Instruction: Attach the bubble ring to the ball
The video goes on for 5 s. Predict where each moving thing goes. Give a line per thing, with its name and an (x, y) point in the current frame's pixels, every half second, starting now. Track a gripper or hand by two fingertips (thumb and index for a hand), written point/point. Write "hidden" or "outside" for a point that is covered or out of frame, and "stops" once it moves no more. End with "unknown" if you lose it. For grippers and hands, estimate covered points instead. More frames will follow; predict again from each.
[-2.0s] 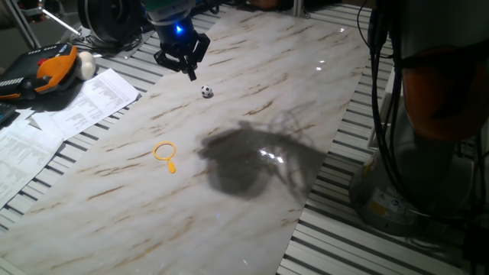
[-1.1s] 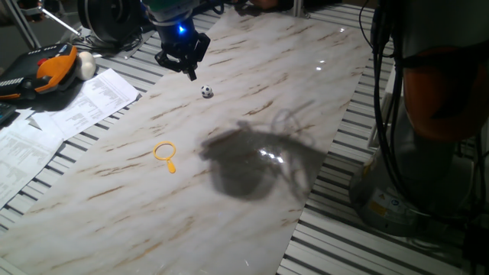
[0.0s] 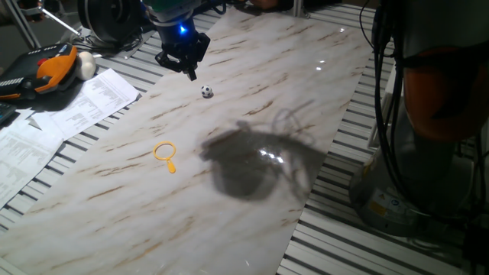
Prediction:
human hand: outside outside outside outside outside outside outside outside outside (52, 33)/(65, 13) (76, 27)/(86, 7)

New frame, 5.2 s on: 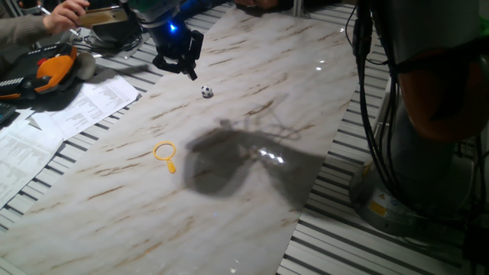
human hand: (78, 25)/(89, 5) (80, 24)/(91, 2) (79, 24)/(89, 3) (73, 23)/(84, 2) (66, 21)/(78, 1) (65, 25)/(76, 3) (54, 23)/(63, 2) (33, 22)/(38, 2) outside outside outside

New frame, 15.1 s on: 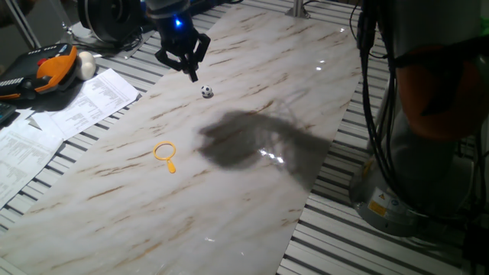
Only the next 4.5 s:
gripper: (193, 77)/(193, 77) (193, 77)/(193, 77) (188, 92)/(192, 91) (184, 108)/(188, 108) (173, 126)/(184, 125) (167, 138)/(180, 137) (164, 138)/(183, 137) (167, 139)/(179, 138) (161, 143)/(180, 142) (158, 153)/(176, 151)

